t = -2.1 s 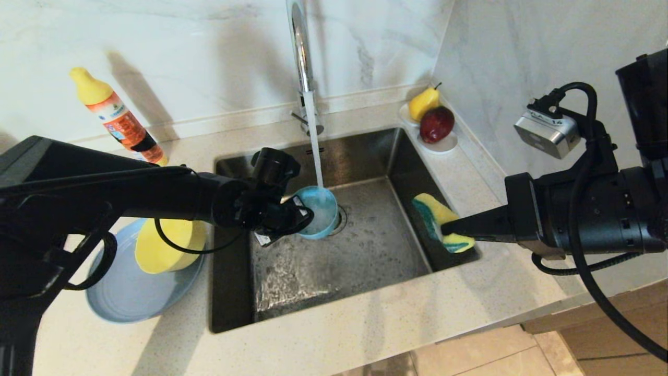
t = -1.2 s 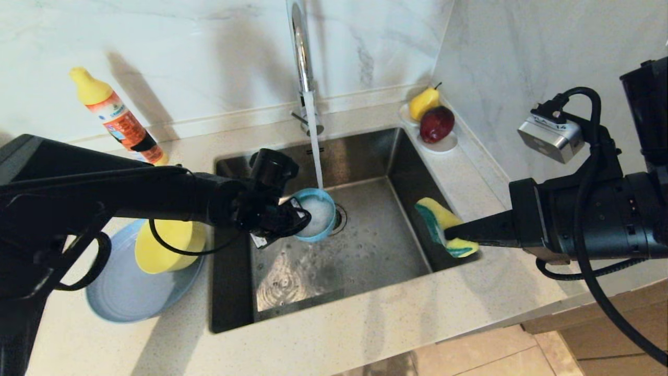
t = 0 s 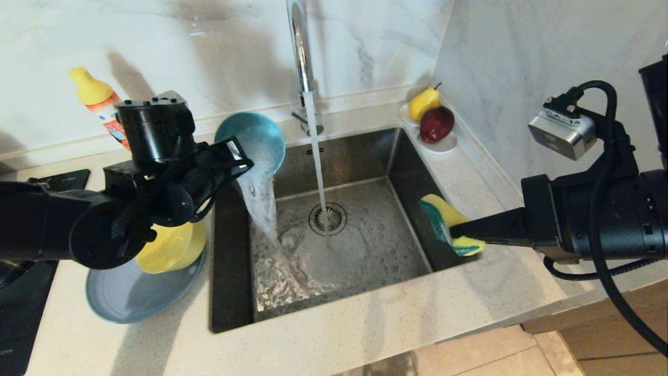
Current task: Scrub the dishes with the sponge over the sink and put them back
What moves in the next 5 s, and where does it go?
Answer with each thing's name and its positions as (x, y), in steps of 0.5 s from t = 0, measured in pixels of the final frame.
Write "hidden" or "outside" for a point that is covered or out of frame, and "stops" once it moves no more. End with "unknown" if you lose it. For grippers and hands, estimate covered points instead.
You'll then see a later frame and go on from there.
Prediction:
teal bowl: (250, 146) (234, 116) (217, 86) (214, 75) (218, 87) (235, 137) (214, 150) (182, 153) (109, 143) (39, 145) (1, 158)
yellow and green sponge: (450, 226) (449, 227) (448, 229) (445, 233) (446, 232) (450, 232) (460, 236) (472, 240) (476, 245) (474, 256) (472, 261)
robot's left gripper: (223, 155) (206, 129) (191, 102) (188, 92) (191, 102) (210, 145) (206, 176) (155, 178) (70, 171) outside outside
robot's right gripper: (476, 232) (477, 230) (473, 235) (469, 240) (470, 239) (476, 236) (484, 244) (500, 250) (504, 251) (501, 267) (499, 271)

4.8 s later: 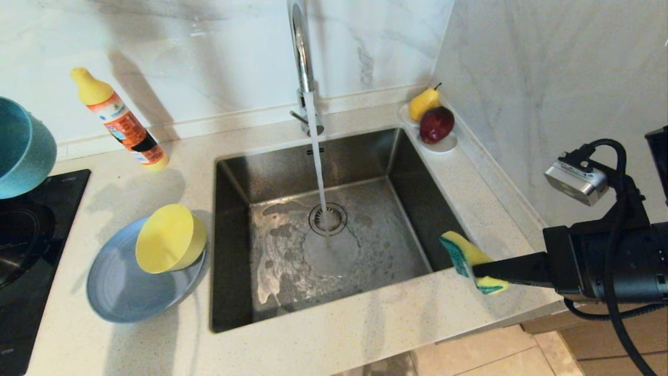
teal bowl: (2, 148) (0, 172) (3, 192) (5, 211) (8, 226) (11, 223) (16, 215) stops

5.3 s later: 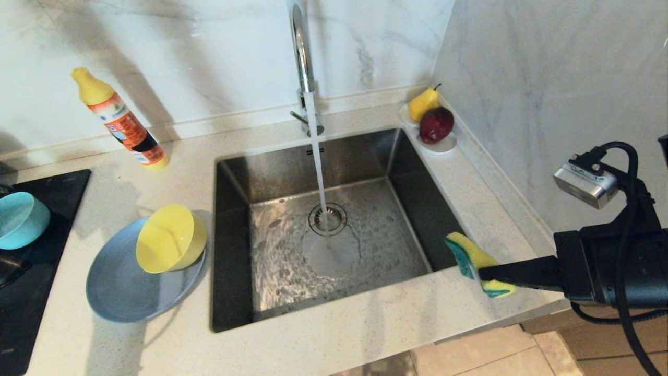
yellow and green sponge: (478, 264) (481, 258) (483, 247) (484, 245) (484, 244) (481, 247) (474, 249) stops
robot's left gripper: outside outside outside outside outside (84, 338) (116, 305) (138, 263) (149, 265) (166, 267) (171, 250)
robot's right gripper: (505, 276) (509, 274) (512, 258) (512, 253) (513, 255) (505, 255) (501, 259) (496, 260) stops

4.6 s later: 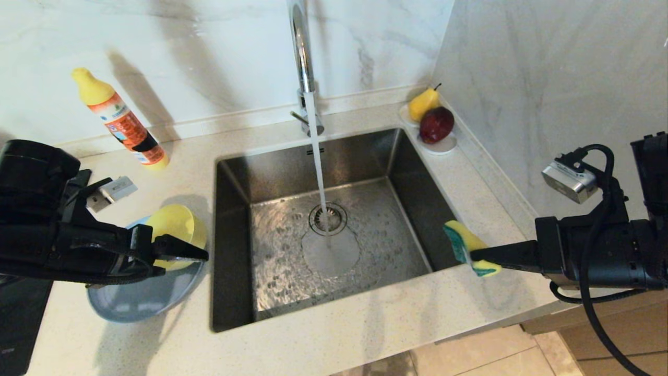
robot's left gripper: (168, 263) (172, 248) (178, 245) (179, 248) (178, 247) (167, 234) (140, 204) (141, 218) (163, 208) (176, 216) (191, 223)

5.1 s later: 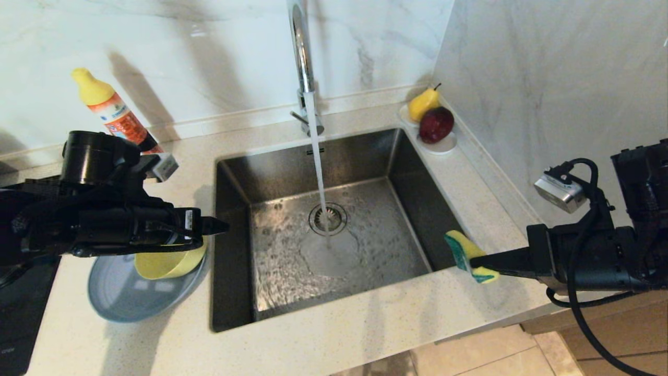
yellow bowl: (171, 245) (169, 244) (170, 237) (157, 229) (134, 220) (67, 231) (2, 257) (1, 279) (0, 296) (0, 310) (0, 316)
blue plate: (146, 268) (146, 268) (150, 255) (152, 248) stops
robot's left gripper: (194, 227) (201, 233) (200, 234) (196, 231) (169, 215) (106, 216) (27, 234) (9, 250) outside outside outside

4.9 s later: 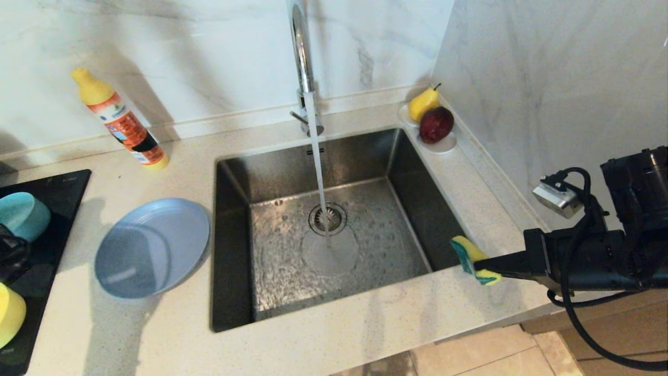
yellow and green sponge: (474, 261) (473, 261) (472, 263) (471, 264) (471, 265) (470, 266) (468, 268) (467, 268) stops
robot's right gripper: (495, 267) (495, 267) (492, 269) (492, 270) (492, 271) (491, 274) (490, 272) (487, 272) (485, 274) stops

